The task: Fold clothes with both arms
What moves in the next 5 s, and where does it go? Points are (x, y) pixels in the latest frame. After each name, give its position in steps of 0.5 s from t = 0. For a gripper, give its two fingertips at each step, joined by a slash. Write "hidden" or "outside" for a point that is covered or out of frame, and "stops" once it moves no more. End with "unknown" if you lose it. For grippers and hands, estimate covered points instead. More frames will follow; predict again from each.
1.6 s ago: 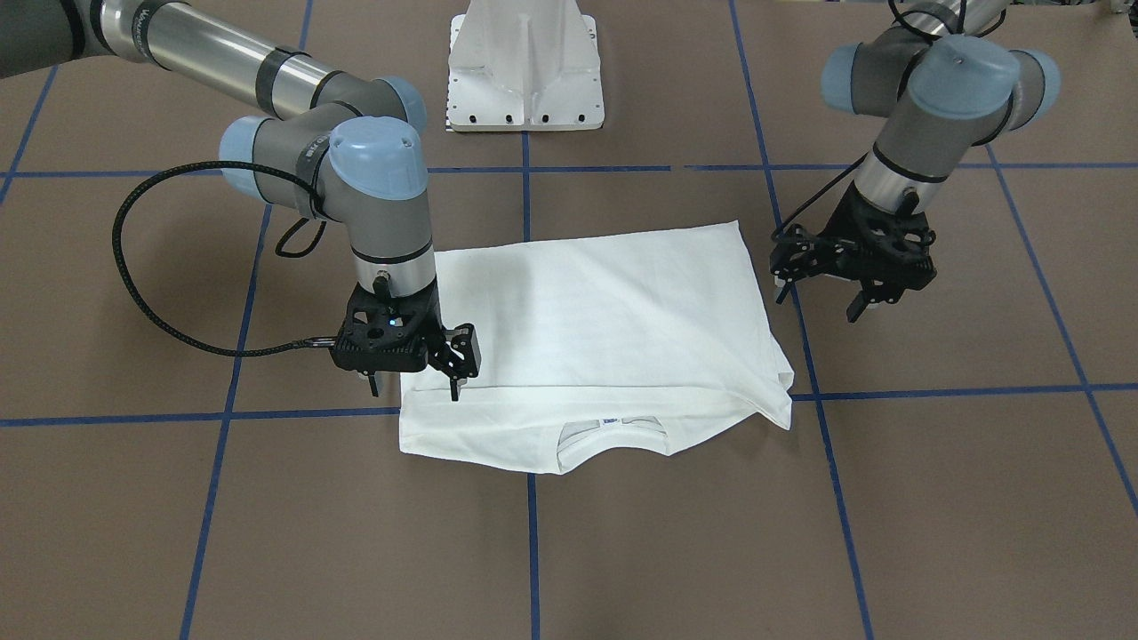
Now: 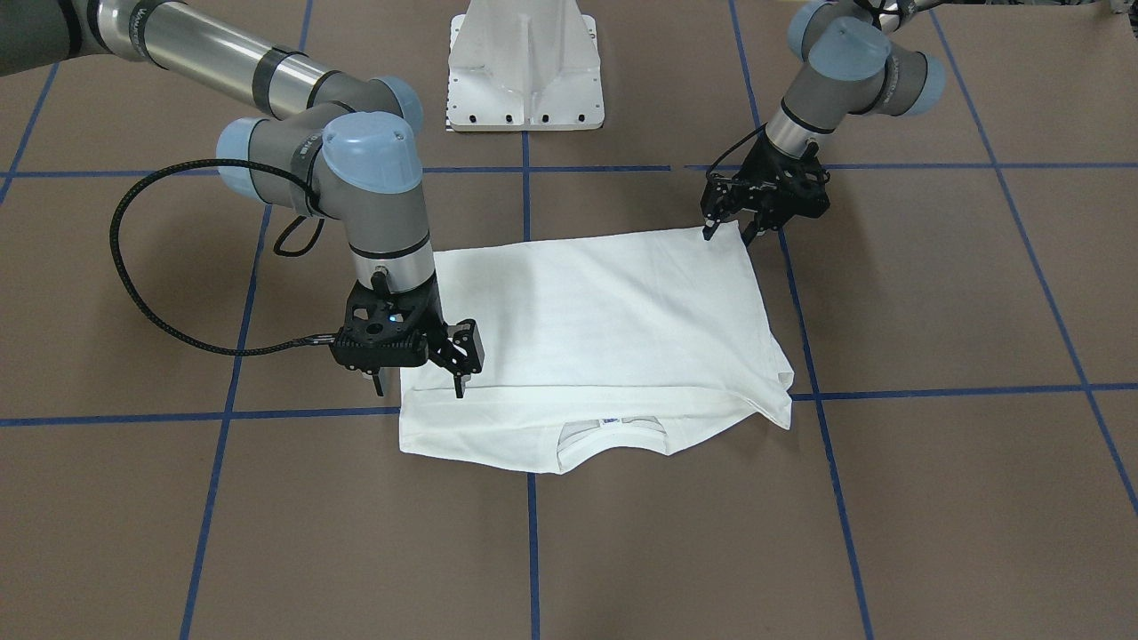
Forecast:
white T-shirt: (596, 348) (618, 348) (640, 348) (678, 378) (721, 429) (727, 439) (727, 439) (727, 439) (727, 439) (722, 438) (697, 433)
robot's left gripper: (743, 245)/(705, 237) (727, 243)/(722, 242) (771, 247)/(769, 247) (869, 359)/(867, 358) (904, 523)/(901, 523) (938, 528)/(883, 517) (946, 508)/(865, 490) (943, 498)/(863, 480) stops
robot's right gripper: (458, 394)/(387, 392) (457, 394)/(386, 392) (456, 395)/(385, 392) (457, 394)/(386, 392) (463, 392)/(391, 390) (481, 392)/(411, 392) (568, 408)/(505, 409) (606, 415)/(558, 415) (599, 418)/(560, 418) (593, 418)/(561, 418) (575, 416)/(572, 416)

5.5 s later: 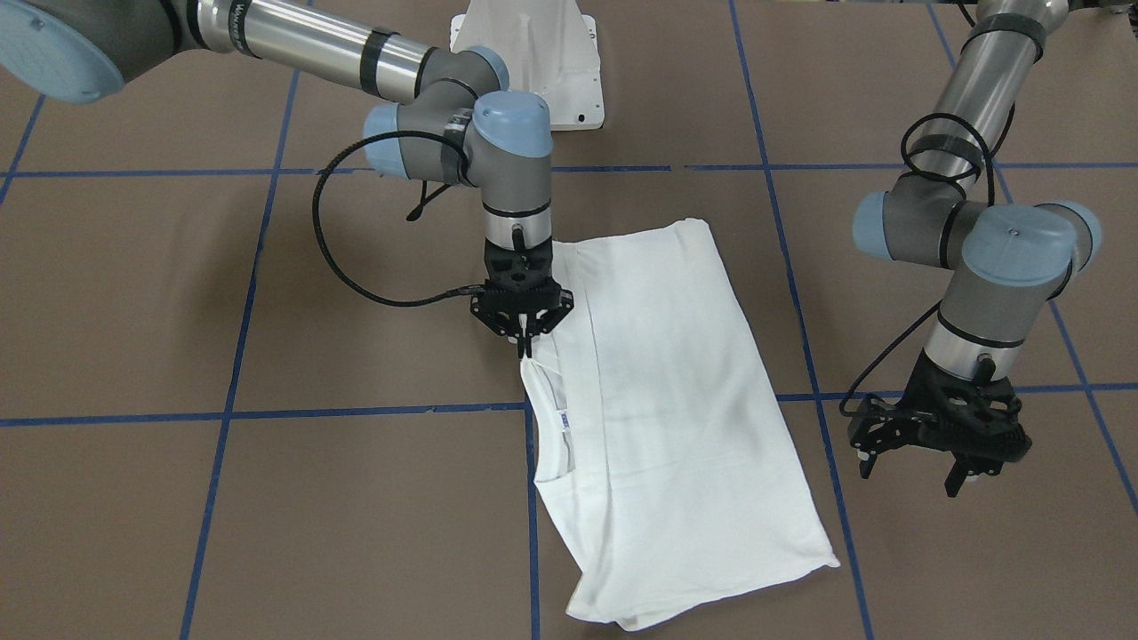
white T-shirt: (670, 427) (612, 395) (571, 373) stops
robot's left gripper: (946, 492)/(866, 474) (947, 485)/(868, 467) (947, 484)/(868, 466) (947, 484)/(867, 466) (931, 476)/(854, 455) stops
robot's right gripper: (528, 356)/(525, 356) (467, 287)/(464, 287) (476, 278)/(448, 280) (541, 272)/(478, 276) (557, 364)/(491, 353) (528, 398)/(464, 383) (513, 401)/(450, 387) (499, 403)/(437, 390) (452, 401)/(388, 392) (396, 397)/(329, 394) (472, 343)/(405, 338)

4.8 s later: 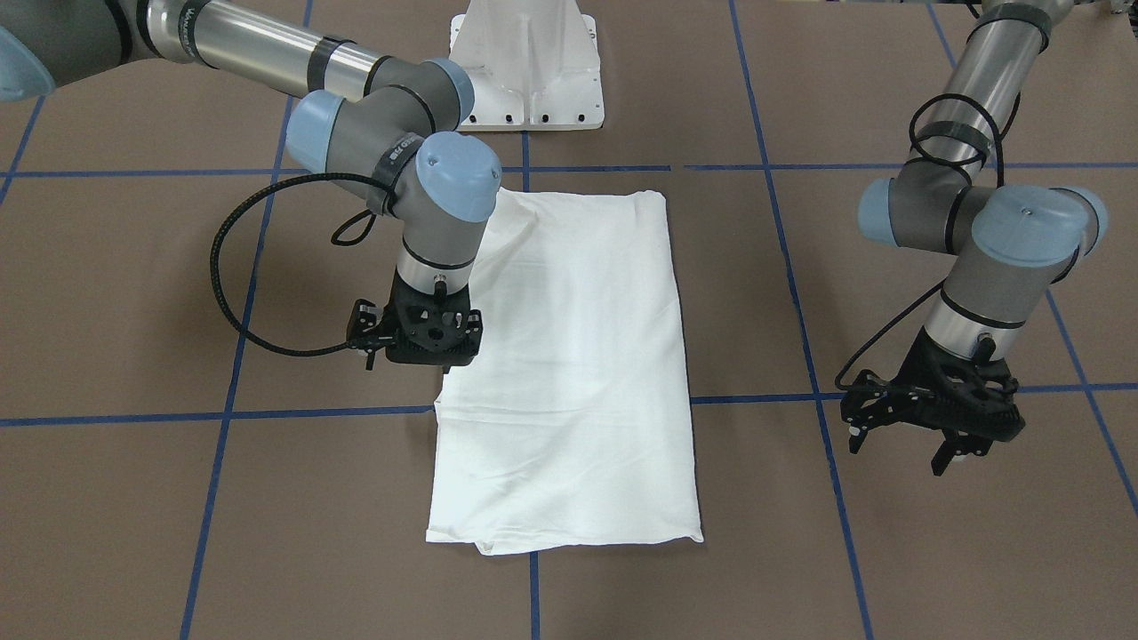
robot's left gripper: (931, 470)/(855, 449) (931, 470)/(855, 449) (931, 470)/(855, 449) (930, 470)/(854, 449) (920, 462)/(844, 440) (861, 366)/(795, 343) (725, 242)/(673, 224) (680, 217)/(632, 204) (672, 216)/(629, 206) (645, 213)/(642, 212) (642, 210)/(641, 210)
robot's right gripper: (439, 371)/(370, 367) (514, 297)/(453, 287) (507, 270)/(450, 257) (463, 242)/(407, 228) (425, 231)/(365, 221) (472, 225)/(410, 232) (450, 222)/(394, 229) (450, 221)/(394, 228) (452, 220)/(396, 227) (459, 214)/(404, 221) (484, 201)/(434, 195)

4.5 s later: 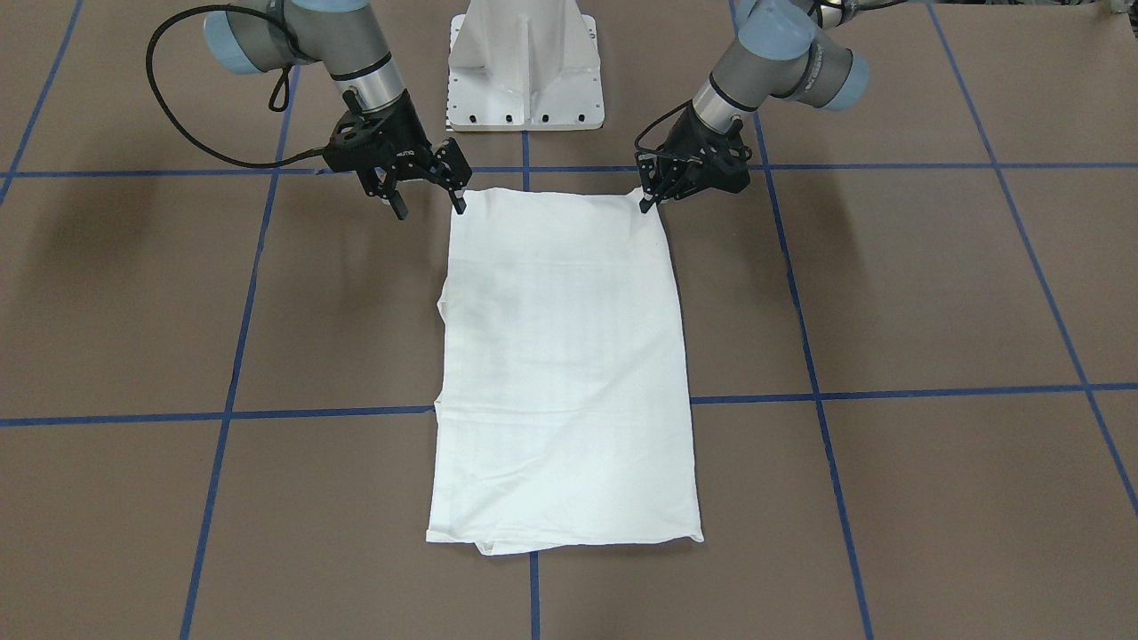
white T-shirt: (564, 372) (564, 372) (564, 372) (564, 372) (564, 372) (564, 372) (560, 359) (550, 319) (540, 278) (537, 267) (540, 288)
robot's left gripper: (644, 212)/(643, 212) (642, 210)/(641, 210) (640, 209)/(639, 208) (639, 207)/(638, 207) (637, 204)/(636, 204) (638, 204)/(637, 203) (637, 204)/(636, 203) (632, 193)/(631, 193) (616, 143)/(615, 143) (616, 69)/(615, 69) (616, 121)/(615, 120)
robot's right gripper: (460, 213)/(406, 219) (485, 200)/(436, 193) (493, 198)/(444, 184) (502, 201)/(455, 184) (512, 209)/(466, 190) (521, 212)/(476, 193) (515, 214)/(490, 203) (501, 213)/(497, 211) (474, 140)/(469, 138) (459, 88)/(454, 86) (475, 141)/(470, 139)

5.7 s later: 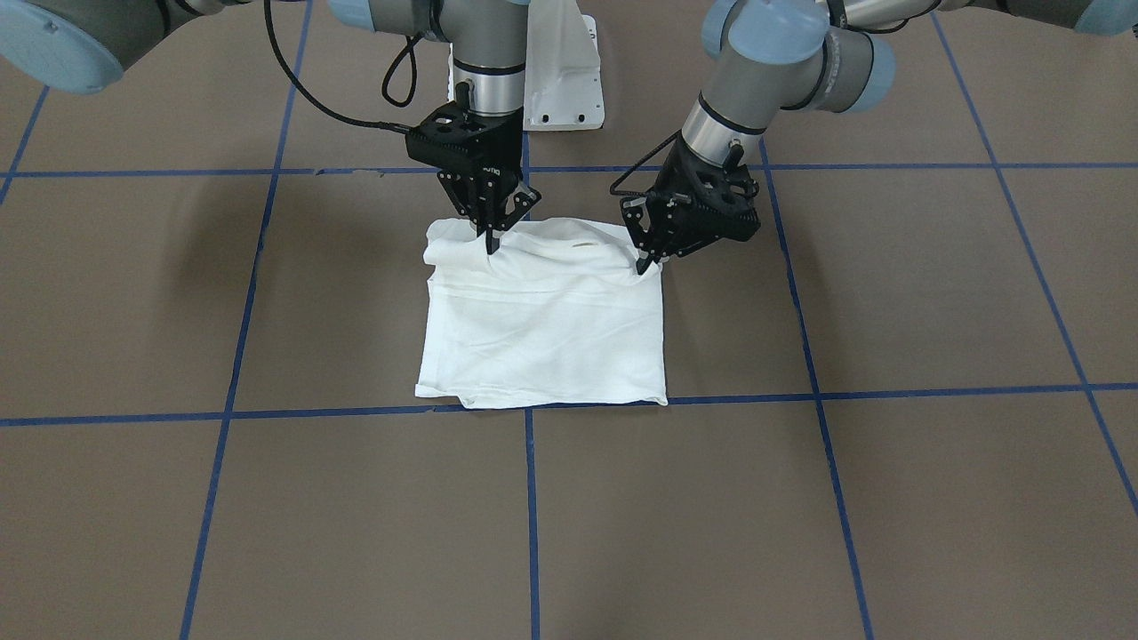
white T-shirt: (544, 315) (544, 325) (544, 335) stops
robot's left gripper: (642, 271)/(641, 270) (649, 340)/(648, 340) (642, 365)/(641, 365) (643, 367)/(640, 366) (707, 388)/(663, 378) (768, 399)/(701, 377) (770, 399)/(702, 377) (768, 397)/(700, 375) (760, 392)/(692, 373) (705, 365)/(643, 350) (673, 349)/(613, 335)
robot's right gripper: (491, 250)/(486, 248) (508, 326)/(502, 324) (502, 346)/(497, 344) (488, 355)/(483, 353) (512, 361)/(468, 349) (558, 326)/(496, 313) (539, 346)/(479, 331) (486, 423)/(423, 407) (440, 477)/(370, 464) (468, 456)/(396, 449) (470, 452)/(398, 447)

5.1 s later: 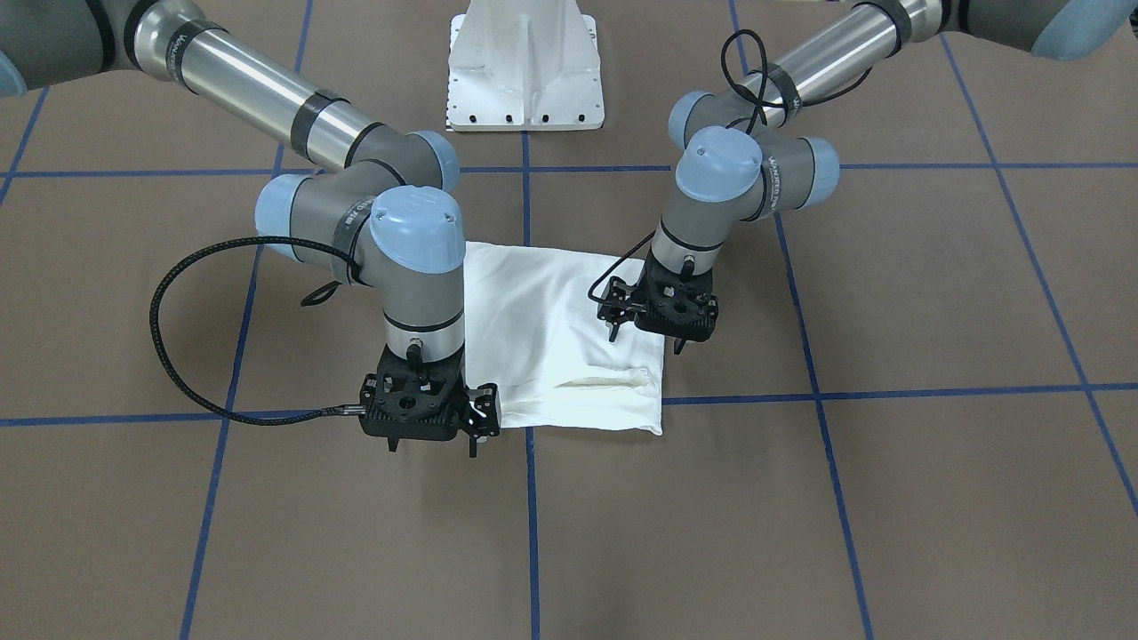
robot's left gripper: (673, 351)/(614, 339) (685, 405)/(623, 401) (780, 501)/(710, 503) (841, 479)/(762, 467) (1063, 394)/(968, 365) outside outside outside outside stops
robot's right gripper: (470, 452)/(398, 447) (469, 452)/(397, 447) (463, 451)/(391, 446) (432, 442)/(359, 442) (210, 393)/(124, 408) outside outside outside stops

